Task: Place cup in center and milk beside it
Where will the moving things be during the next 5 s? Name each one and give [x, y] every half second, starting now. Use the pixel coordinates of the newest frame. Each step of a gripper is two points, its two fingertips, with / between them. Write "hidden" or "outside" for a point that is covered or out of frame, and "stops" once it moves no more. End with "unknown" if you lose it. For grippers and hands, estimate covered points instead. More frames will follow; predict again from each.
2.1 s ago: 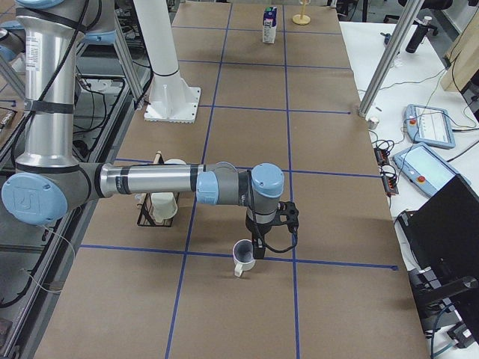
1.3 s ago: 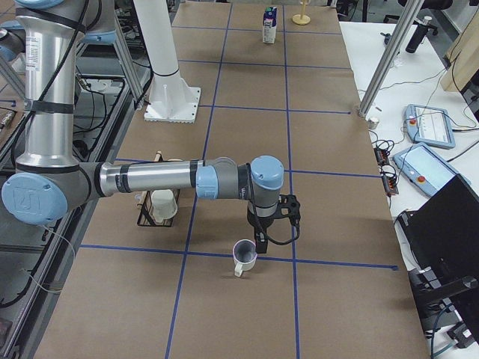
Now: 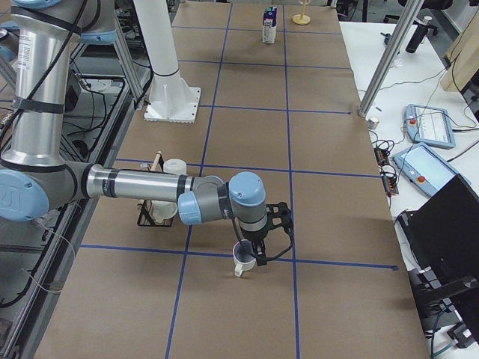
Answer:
white mug: [244, 257] [244, 257] [244, 257] [244, 257] [263, 228] [276, 192] [274, 142] [268, 107] [255, 103] stops
robot's right gripper: [257, 235]/[263, 261] [248, 243]/[255, 267] [246, 251]/[253, 271] [248, 262]/[250, 268] [257, 246]/[257, 247] [290, 188]/[290, 189] [289, 128]/[289, 129] [268, 105]/[268, 106] [255, 105]/[255, 105] [253, 108]/[253, 108] [260, 96]/[260, 103]

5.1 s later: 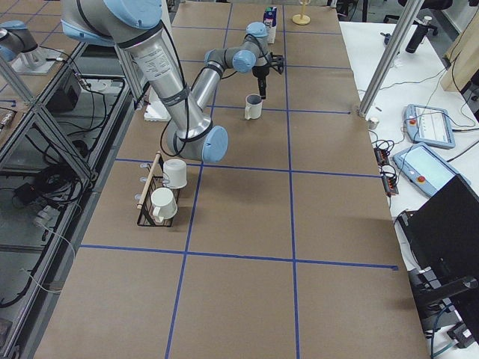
blue and white milk carton: [269, 25] [269, 25] [269, 25] [269, 25] [269, 25] [269, 25] [269, 25] [269, 25] [270, 24] [271, 27] [268, 41]
robot's left gripper: outside outside outside outside outside/[271, 3] [273, 7]/[269, 14] [272, 11]/[268, 18] [270, 16]/[267, 21] [270, 16]/[268, 20] [273, 13]/[271, 16] [271, 30]/[270, 33]
robot's right gripper: [264, 90]/[264, 100] [290, 94]/[293, 108] [313, 141]/[321, 159] [281, 222]/[289, 246] [262, 240]/[268, 266] stops

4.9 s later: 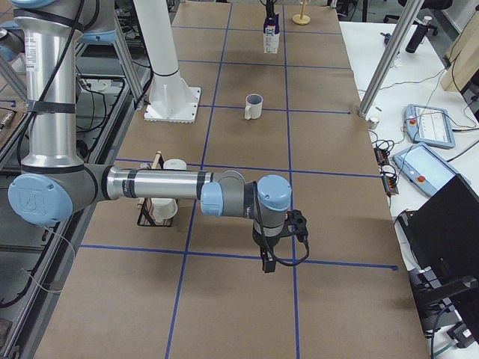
blue and white milk carton: [271, 34] [262, 57] [254, 78] [249, 86] stops
robot's left gripper: [272, 23]/[271, 26] [261, 48]/[261, 52] [252, 68]/[252, 73] [250, 75]/[250, 79] [252, 76]/[251, 82] [254, 60]/[253, 69] [273, 25]/[267, 35] [278, 0]/[273, 9] outside/[273, 2] outside/[266, 4] outside/[264, 2]

